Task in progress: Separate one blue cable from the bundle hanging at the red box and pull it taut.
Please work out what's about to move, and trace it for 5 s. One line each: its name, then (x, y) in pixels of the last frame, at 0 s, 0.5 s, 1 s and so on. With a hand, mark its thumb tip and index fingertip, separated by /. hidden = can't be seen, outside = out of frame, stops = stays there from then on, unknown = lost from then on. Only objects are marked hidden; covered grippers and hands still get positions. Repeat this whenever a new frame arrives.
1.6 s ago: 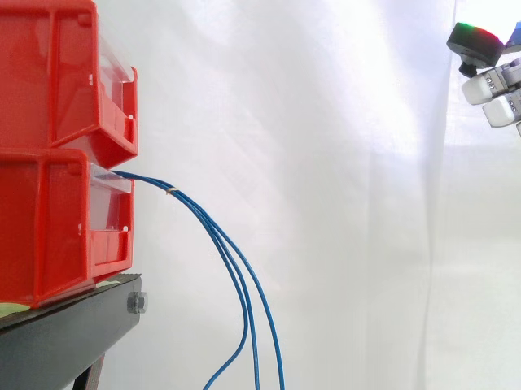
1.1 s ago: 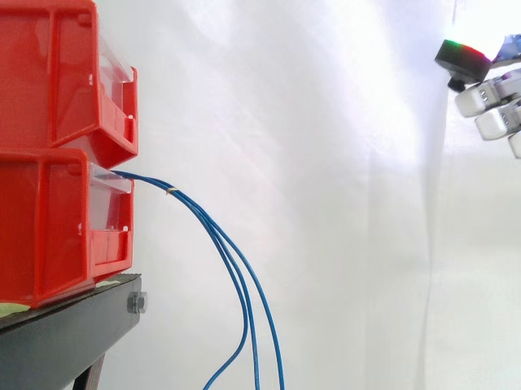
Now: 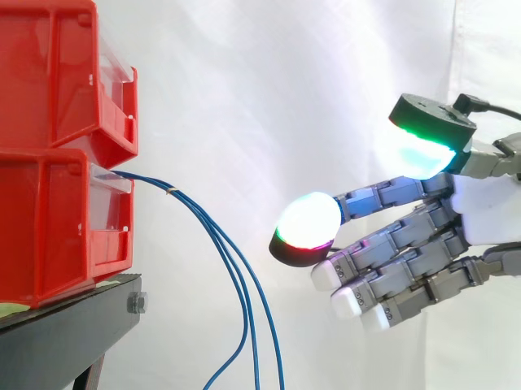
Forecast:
single blue cable: (225, 249) (225, 249) (225, 249) (225, 249) (224, 249) (241, 240) (245, 242) (230, 250) stops
tied blue cable bundle: (228, 247) (228, 247) (228, 247) (228, 247) (229, 247) (244, 240) (244, 241) (232, 248) stops
five-fingered robot hand: (396, 156)/(295, 226) (354, 188)/(255, 257) (312, 219)/(214, 289) (279, 238)/(181, 309) (282, 206)/(177, 289) (285, 161)/(174, 236) (278, 187)/(171, 254) (266, 237)/(163, 301) (265, 214)/(164, 276) (268, 217)/(177, 274) (271, 225)/(186, 280)

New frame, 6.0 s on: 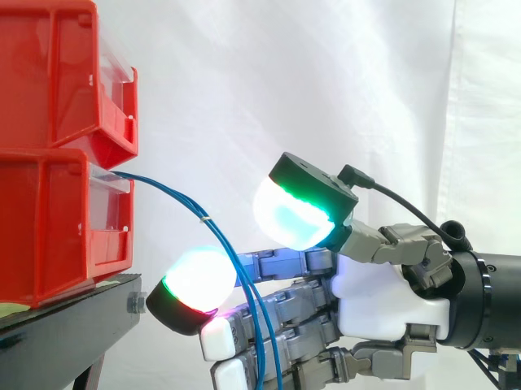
single blue cable: (231, 249) (246, 243) (255, 239) (256, 240) (254, 240) (256, 241) (254, 243) (260, 243) (267, 242) (275, 238) (284, 233)
tied blue cable bundle: (232, 249) (247, 243) (257, 239) (259, 240) (255, 240) (255, 242) (254, 243) (261, 242) (267, 241) (274, 236) (281, 230)
five-fingered robot hand: (271, 223)/(191, 278) (270, 202)/(203, 255) (269, 203)/(212, 242) (269, 241)/(217, 245) (256, 218)/(220, 250) (260, 206)/(224, 252) (264, 186)/(219, 258) (265, 189)/(217, 262) (265, 191)/(215, 265) (277, 197)/(231, 271) (291, 204)/(252, 278)

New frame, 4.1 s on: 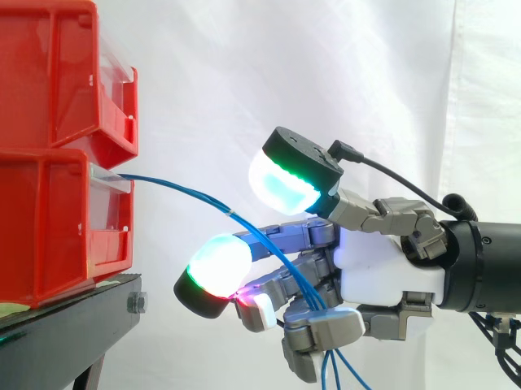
single blue cable: (269, 242) (277, 237) (286, 232) (291, 228) (296, 224) (301, 220) (304, 214) (305, 207) (303, 201) stops
tied blue cable bundle: (269, 241) (276, 235) (283, 229) (286, 224) (289, 219) (292, 215) (295, 207) (296, 200) (295, 193) stops
five-fingered robot hand: (265, 191)/(215, 266) (280, 198)/(235, 272) (294, 206)/(256, 279) (291, 203)/(255, 265) (284, 199)/(249, 247) (277, 194)/(244, 228) (280, 186)/(242, 216) (283, 177)/(241, 207) (270, 170)/(241, 200) (275, 175)/(242, 199) (274, 162)/(246, 199)

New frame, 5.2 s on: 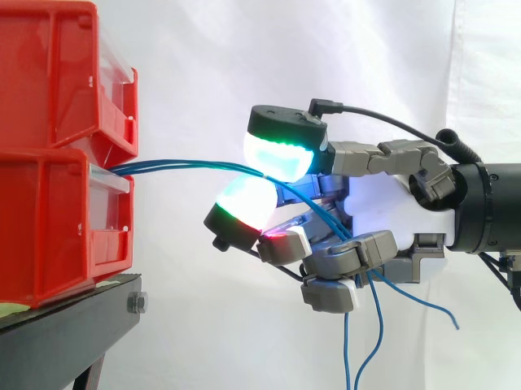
tied blue cable bundle: (295, 192) (295, 193) (296, 193) (297, 193) (300, 193) (303, 193) (304, 197) (306, 196) stops
five-fingered robot hand: (260, 163)/(247, 201) (272, 152)/(247, 201) (277, 170)/(250, 201) (279, 178)/(253, 201) (275, 170)/(258, 200) (271, 163)/(262, 200) (278, 168)/(264, 203) (291, 171)/(264, 203) (287, 172)/(265, 204) (284, 173)/(266, 206) (281, 174)/(268, 207)

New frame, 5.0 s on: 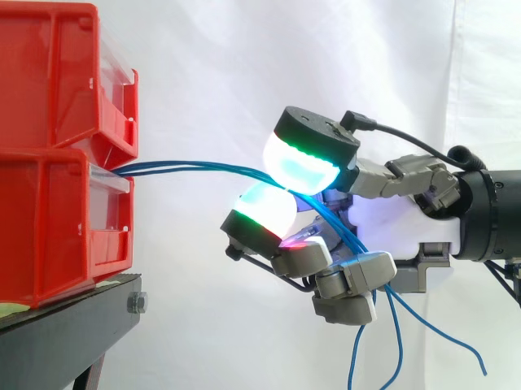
five-fingered robot hand: (281, 174)/(268, 207) (282, 167)/(267, 208) (282, 163)/(266, 207) (281, 172)/(267, 201) (296, 191)/(269, 197) (296, 180)/(269, 196) (285, 165)/(269, 197) (283, 165)/(268, 197) (287, 168)/(267, 199) (283, 166)/(267, 199) (285, 171)/(267, 200)

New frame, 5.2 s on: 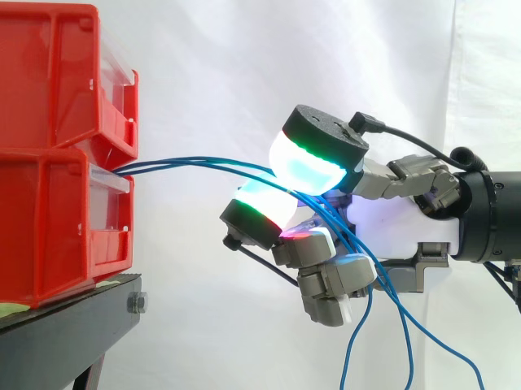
single blue cable: (312, 194) (312, 195) (312, 197) (311, 196) (311, 197) (296, 197) (301, 199) (304, 198) (302, 204) (299, 207) (304, 209)
tied blue cable bundle: (310, 202) (307, 204) (306, 205) (306, 203) (304, 206) (284, 211) (289, 212) (292, 214) (282, 225) (281, 230) (286, 229)
five-fingered robot hand: (287, 174)/(267, 201) (291, 179)/(267, 201) (297, 186)/(267, 201) (289, 174)/(265, 201) (287, 179)/(266, 202) (299, 206)/(256, 201) (292, 184)/(257, 202) (280, 178)/(260, 200) (304, 216)/(269, 209) (298, 206)/(273, 216) (297, 214)/(273, 221)

